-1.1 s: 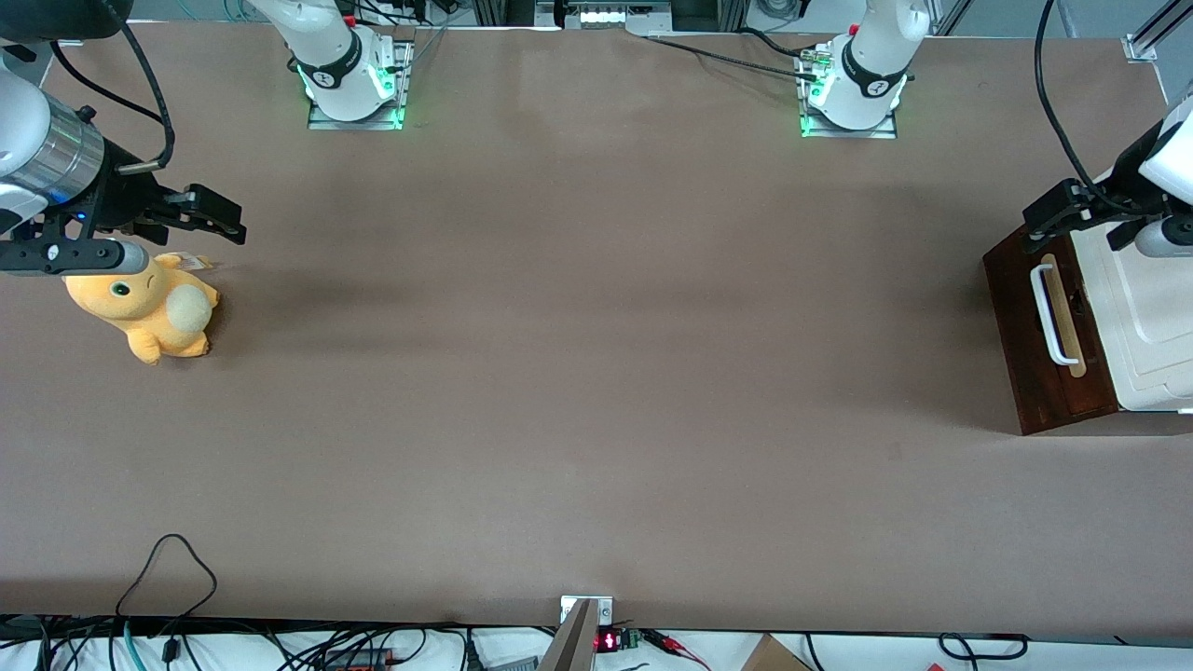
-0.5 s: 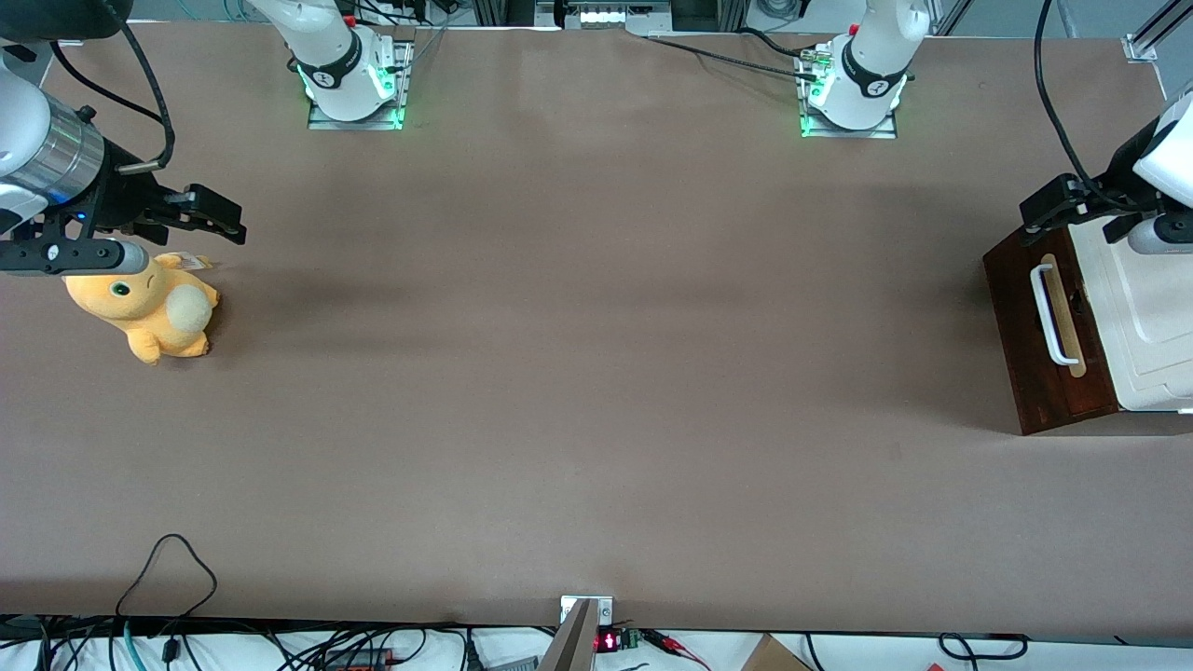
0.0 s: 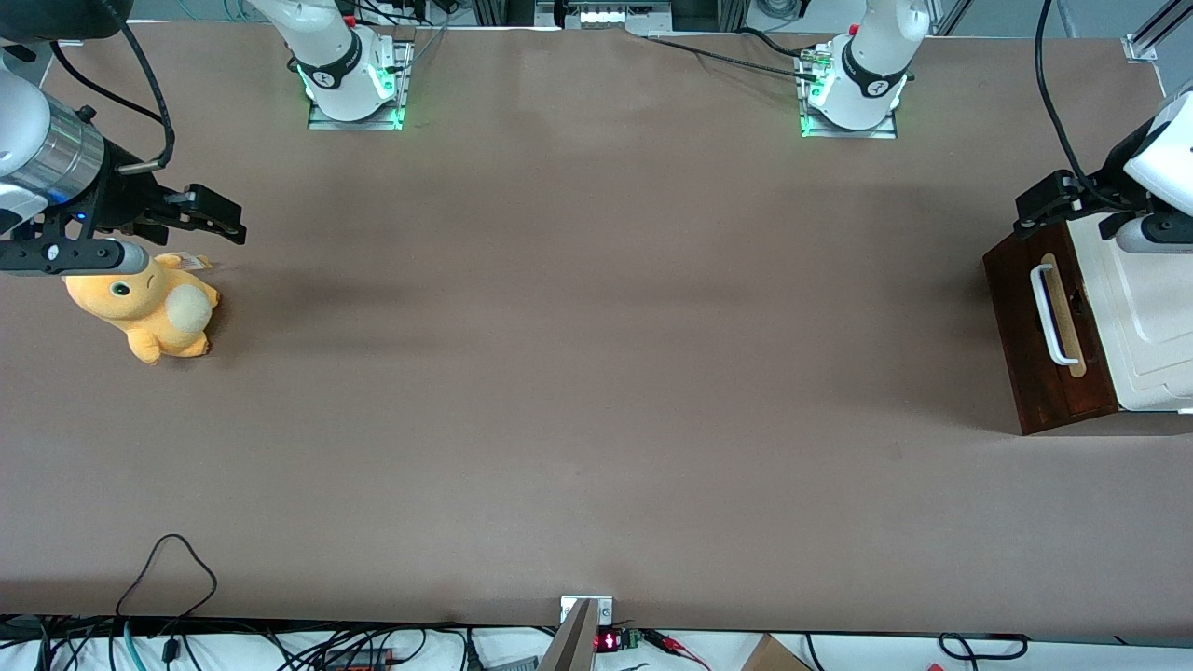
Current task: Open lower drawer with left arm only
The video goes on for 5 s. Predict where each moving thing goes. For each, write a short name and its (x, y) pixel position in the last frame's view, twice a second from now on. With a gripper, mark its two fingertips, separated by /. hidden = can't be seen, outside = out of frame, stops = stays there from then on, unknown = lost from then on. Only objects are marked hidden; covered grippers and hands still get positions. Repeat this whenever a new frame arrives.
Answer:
gripper: (1019, 232)/(1099, 232) (1038, 234)/(1131, 230) (1008, 264)/(1088, 246) (997, 282)/(1054, 266) (1000, 296)/(1048, 285) (1029, 309)/(1075, 300) (1027, 323)/(1071, 314) (1035, 317)/(1070, 308) (1043, 311)/(1068, 303) (1052, 308)/(1062, 305) (1032, 313)/(1040, 309)

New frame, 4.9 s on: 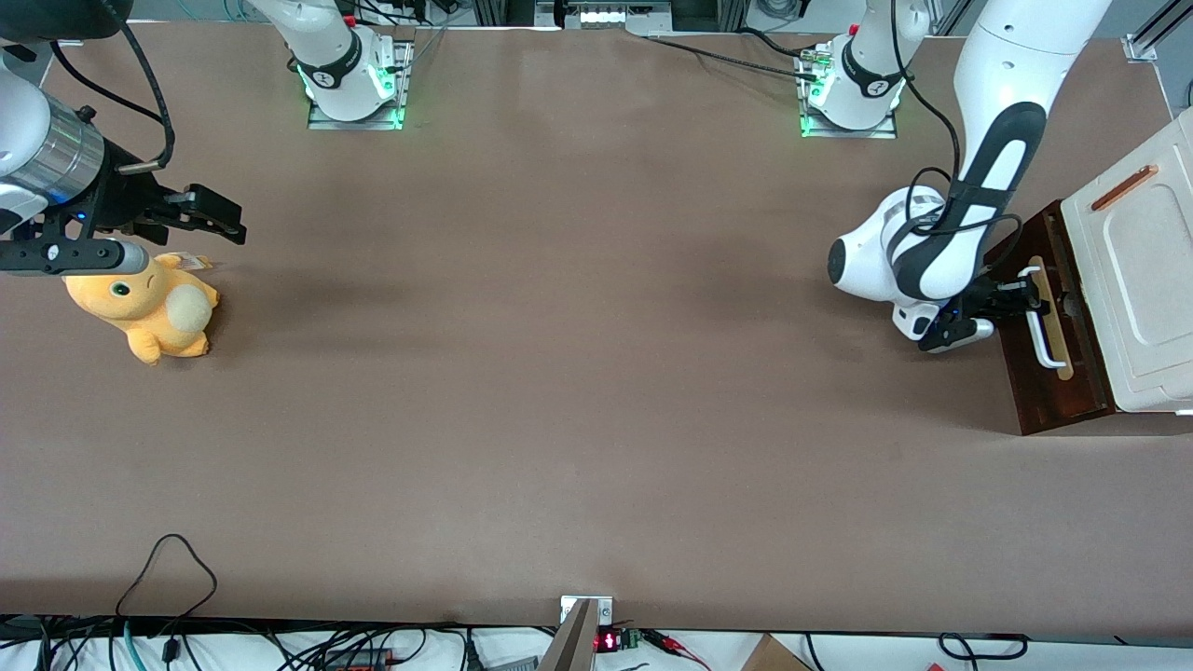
dark wooden drawer with white handle: (1089, 317) (1067, 318) (1046, 320) stops
gripper: (1039, 312)/(1048, 309) (1005, 315)/(1014, 312) (985, 317)/(994, 314) (963, 323)/(989, 314) (906, 320)/(965, 301) (914, 290)/(987, 271) (992, 267)/(1067, 260) (997, 258)/(1073, 252) (1007, 256)/(1085, 250) stops

